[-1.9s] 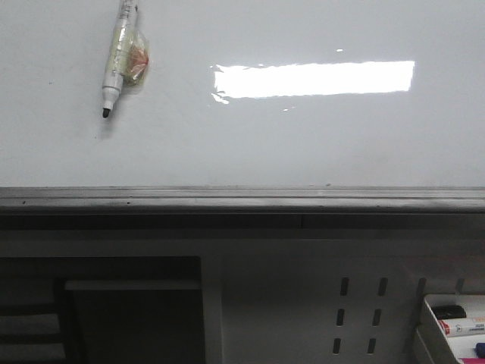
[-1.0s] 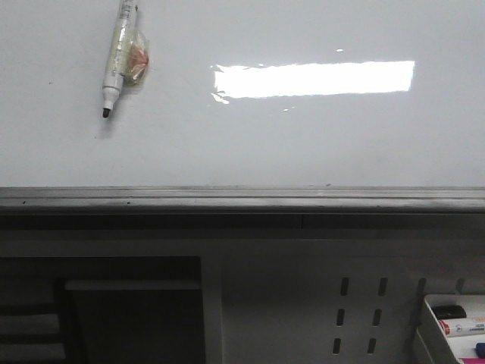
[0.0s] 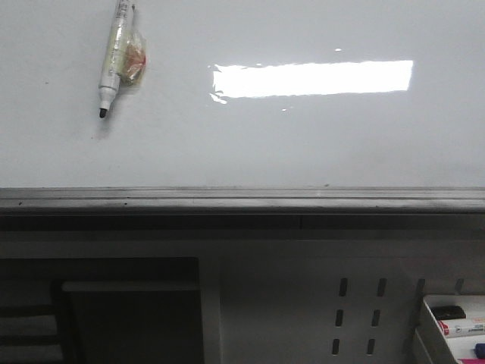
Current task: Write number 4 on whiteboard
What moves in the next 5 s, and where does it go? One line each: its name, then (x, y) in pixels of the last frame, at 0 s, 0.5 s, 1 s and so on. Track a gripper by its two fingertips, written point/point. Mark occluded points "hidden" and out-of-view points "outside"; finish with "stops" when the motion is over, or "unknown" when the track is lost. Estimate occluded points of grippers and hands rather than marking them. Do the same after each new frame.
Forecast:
white marker with taped red magnet: (120, 50) (120, 50) (120, 50) (121, 50) (125, 53) (175, 71) (263, 86) (278, 72) (275, 72) (275, 52) (276, 26)
left gripper: outside outside outside (130, 53)/(91, 64) (145, 64)/(119, 69) (180, 99)/(161, 94) (255, 131)/(238, 121) (267, 120)/(249, 110) (264, 121)/(247, 111) outside outside
right gripper: outside outside outside outside outside outside (382, 47)/(353, 0) (320, 71)/(283, 9) (303, 79)/(272, 42) (301, 57)/(275, 36) (302, 28)/(280, 18)

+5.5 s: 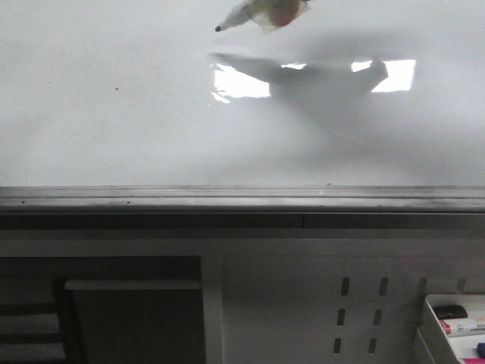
white marker with taped red magnet: (277, 0) (253, 37) (296, 14) (314, 18) (296, 64) (282, 4) (278, 9) (277, 9) (278, 11) (282, 19) (272, 16)
right gripper: (303, 0)/(284, 0) (276, 40)/(257, 27) outside outside (317, 64)/(298, 51) (320, 0)/(299, 0) (321, 2)/(296, 0) (322, 2)/(296, 0) (324, 2)/(298, 0) (330, 3)/(303, 0) (330, 2)/(302, 0)

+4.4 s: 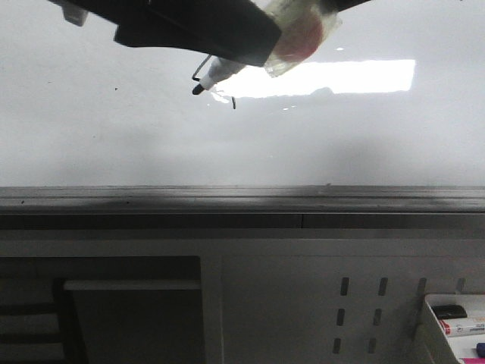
white marker with taped red magnet: (282, 20) (283, 14) (225, 23) (166, 31) (118, 38) (114, 42) stops
left gripper: (273, 49)/(252, 44) (274, 43)/(252, 37) (222, 49)/(201, 43) (169, 54)/(151, 49) (127, 58)/(110, 53) outside outside outside outside outside outside

